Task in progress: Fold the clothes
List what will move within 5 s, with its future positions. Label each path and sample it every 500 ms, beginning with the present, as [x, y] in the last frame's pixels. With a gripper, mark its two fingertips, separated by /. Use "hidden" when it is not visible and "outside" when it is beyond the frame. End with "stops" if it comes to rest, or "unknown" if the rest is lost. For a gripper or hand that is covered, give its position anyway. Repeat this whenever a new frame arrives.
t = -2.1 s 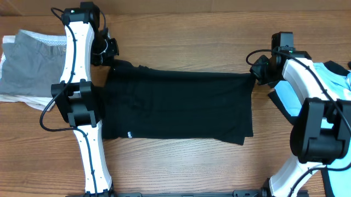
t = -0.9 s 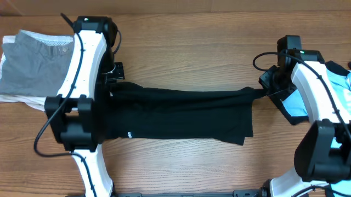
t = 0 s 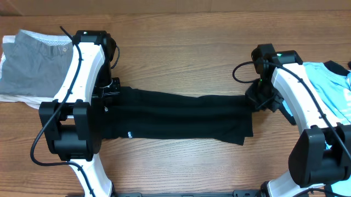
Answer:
black T-shirt: [172, 116] [171, 117] [171, 117] [171, 117] [171, 117] [171, 117] [171, 117] [170, 116] [175, 115] [188, 113] [188, 113]
robot's left gripper: [105, 108]/[105, 108] [98, 117]/[98, 117] [95, 119]/[100, 118] [90, 119]/[104, 116] [92, 108]/[118, 99] [102, 101]/[126, 90] stops
robot's right gripper: [262, 109]/[262, 109] [265, 113]/[265, 113] [262, 118]/[263, 118] [249, 108]/[273, 121] [264, 96]/[286, 112] [254, 103]/[269, 117] [245, 111]/[257, 126] [234, 120]/[239, 127] [252, 118]/[252, 118] [266, 111]/[268, 112] [260, 104]/[277, 119]

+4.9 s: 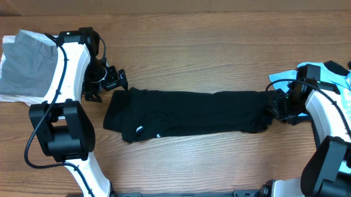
black T-shirt: [188, 113] [188, 113] [188, 113] [187, 113] [193, 114] [196, 115] [192, 115] [188, 115] [186, 115] stops
robot's right gripper: [263, 107]/[272, 115] [275, 102]/[292, 122] [267, 104]/[281, 121] [252, 108]/[262, 121] [258, 121]/[259, 122] [266, 126]/[267, 127] [264, 126]/[265, 126] [246, 116]/[247, 116] [245, 117]/[246, 117] [233, 118]/[234, 118] [219, 120]/[245, 120]

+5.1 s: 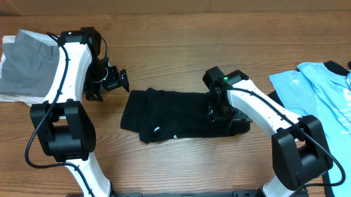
black T-shirt: [185, 115] [185, 114] [185, 114] [185, 114] [185, 114] [185, 114] [185, 114] [185, 115] [188, 116] [199, 115] [196, 115]
robot's right gripper: [218, 119]/[245, 119] [225, 101]/[232, 102] [232, 109]/[234, 110] [212, 115]/[213, 115] [240, 94]/[253, 101] [248, 94]/[266, 107] [238, 104]/[254, 116] [236, 110]/[243, 118] [244, 117]/[244, 117] [260, 110]/[260, 110] [224, 110]/[227, 111]

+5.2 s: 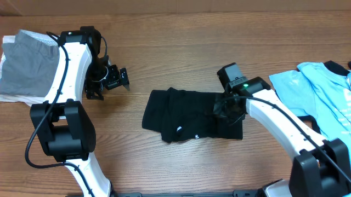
robot's right gripper: [217, 114]/[223, 115] [215, 108]/[223, 110] [232, 91]/[233, 91] [223, 98]/[225, 98] [222, 104]/[222, 104] [227, 102]/[231, 104] [221, 134]/[224, 135] [226, 121]/[227, 121] [222, 114]/[224, 114] [218, 133]/[218, 133] [223, 109]/[227, 110]

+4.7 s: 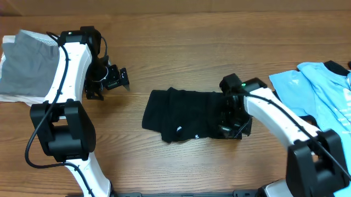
robot's left gripper: [104, 99]/[128, 89] [104, 100]/[128, 89] [104, 99]/[128, 89] [104, 99]/[128, 89] [104, 99]/[128, 89] [104, 100]/[128, 89] [104, 99]/[128, 89] [104, 97]/[128, 87] [104, 97]/[128, 86] [110, 88]/[133, 79] [119, 96]/[136, 86]
robot's right gripper: [227, 136]/[227, 136] [218, 109]/[223, 110] [218, 138]/[218, 138] [215, 104]/[220, 105] [211, 103]/[214, 104] [208, 97]/[210, 98] [218, 97]/[220, 97] [212, 130]/[213, 130] [214, 116]/[215, 117] [211, 87]/[239, 93] [236, 79]/[262, 90]

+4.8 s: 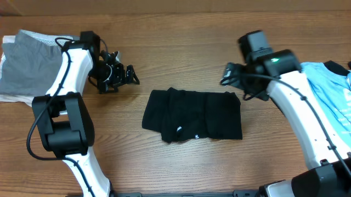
robot's left gripper: [118, 91]/[138, 82] [125, 97]/[139, 87] [141, 98]/[156, 90] [148, 106]/[165, 99] [137, 113]/[156, 105] [138, 113]/[156, 105] [162, 112]/[179, 105] [167, 111]/[181, 106] [167, 112]/[180, 109] [167, 117]/[178, 113] [169, 114]/[180, 107]
robot's right gripper: [227, 82]/[254, 91] [234, 78]/[261, 89] [234, 74]/[260, 85] [234, 76]/[261, 86] stops

